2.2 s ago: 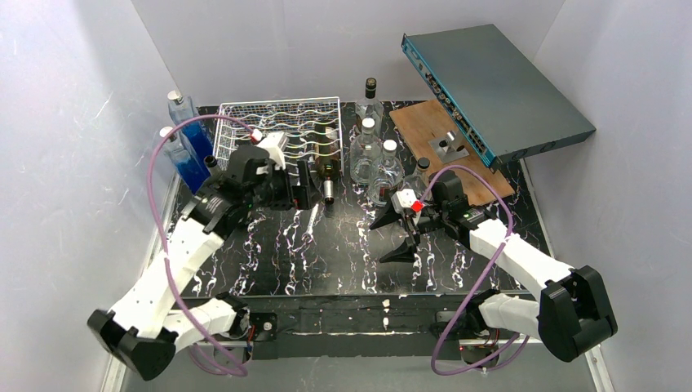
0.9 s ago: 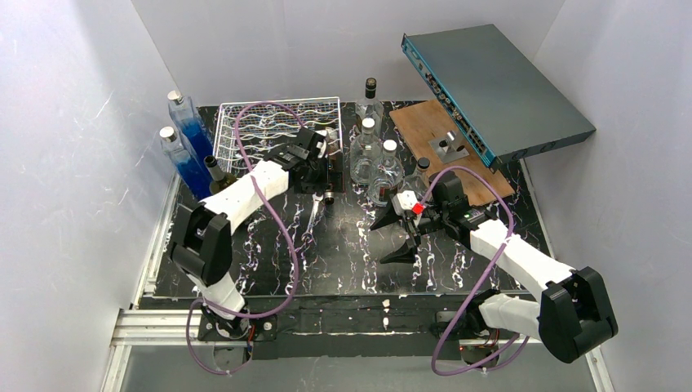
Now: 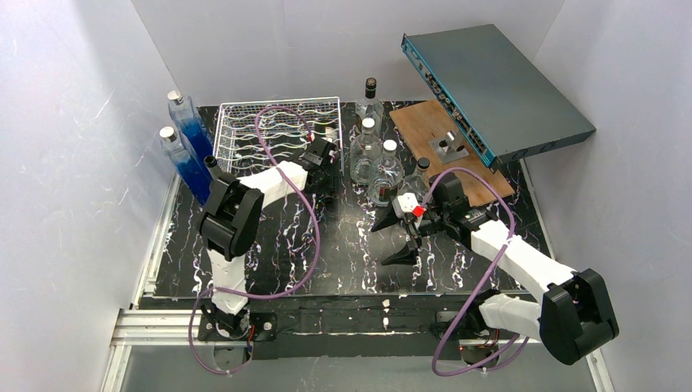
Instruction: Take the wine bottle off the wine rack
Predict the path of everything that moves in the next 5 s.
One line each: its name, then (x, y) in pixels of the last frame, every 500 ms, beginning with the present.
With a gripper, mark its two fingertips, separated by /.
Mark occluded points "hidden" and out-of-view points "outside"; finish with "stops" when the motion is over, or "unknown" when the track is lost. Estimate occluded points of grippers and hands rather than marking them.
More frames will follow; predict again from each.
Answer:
dark wine bottle: (328, 162) (328, 163) (327, 164) (327, 172) (326, 183) (328, 194) (334, 207) (341, 224) (350, 236) (363, 240) (375, 243)
left gripper: (324, 192)/(336, 186) (324, 193)/(335, 189) (320, 196)/(331, 193) (313, 204)/(324, 203) (308, 211)/(318, 213) (305, 219)/(315, 223) (305, 229)/(315, 235) (309, 243)/(319, 249) (318, 252)/(327, 259) (331, 253)/(339, 262) (342, 251)/(348, 261)

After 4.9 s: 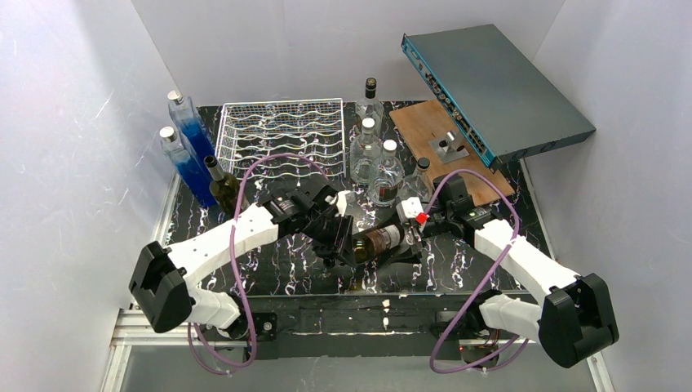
dark wine bottle: (373, 243) (380, 245) (383, 247) (384, 248) (385, 248) (385, 249) (385, 249) (385, 250) (386, 250) (386, 249) (387, 243)
left gripper: (339, 251)/(346, 261) (348, 250)/(353, 261) (355, 250)/(358, 261) (358, 249)/(361, 261) (362, 248)/(364, 260) (363, 248)/(365, 260) (364, 247)/(366, 260) (375, 235)/(375, 259) (371, 224)/(374, 254) (344, 222)/(360, 241) (325, 214)/(344, 239)

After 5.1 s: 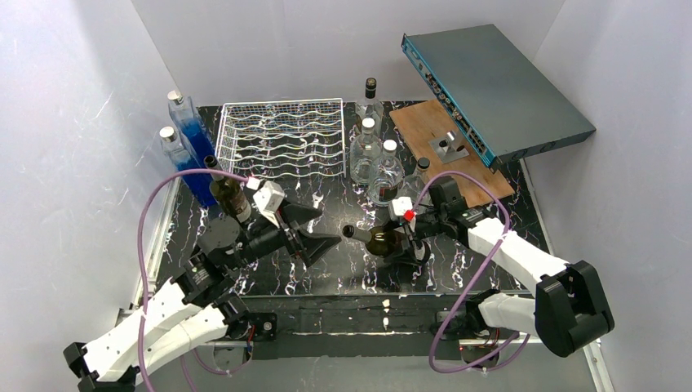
dark wine bottle: (387, 241) (390, 235) (391, 233) (384, 234) (367, 233) (355, 227) (355, 218) (359, 213) (364, 207) (367, 203) (368, 201)
left gripper: (322, 212)/(342, 239) (345, 215)/(364, 239) (355, 208)/(373, 230) (355, 205)/(369, 222) (350, 204)/(359, 217) (346, 198)/(351, 210) (350, 188)/(353, 199) (356, 178)/(358, 190) (363, 170)/(365, 182) (368, 164)/(369, 177) (371, 159)/(374, 175)
right gripper: (382, 227)/(384, 260) (383, 218)/(381, 250) (382, 215)/(380, 247) (380, 214)/(379, 246) (378, 214)/(380, 245) (380, 214)/(382, 245) (384, 213)/(386, 245) stops

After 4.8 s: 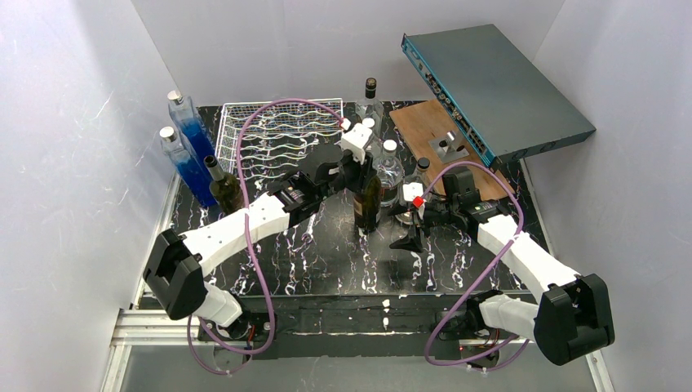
left gripper: (369, 161)/(370, 174) (373, 156)/(378, 175) (367, 160)/(372, 183) (335, 188)/(343, 200) (311, 214)/(316, 227) (295, 234)/(293, 257) (291, 242)/(286, 267) stops
right gripper: (388, 213)/(389, 247) (389, 213)/(390, 246) (392, 213)/(393, 245) (399, 214)/(401, 246) (415, 221)/(425, 250) (435, 231)/(458, 256) (444, 232)/(468, 255) stops

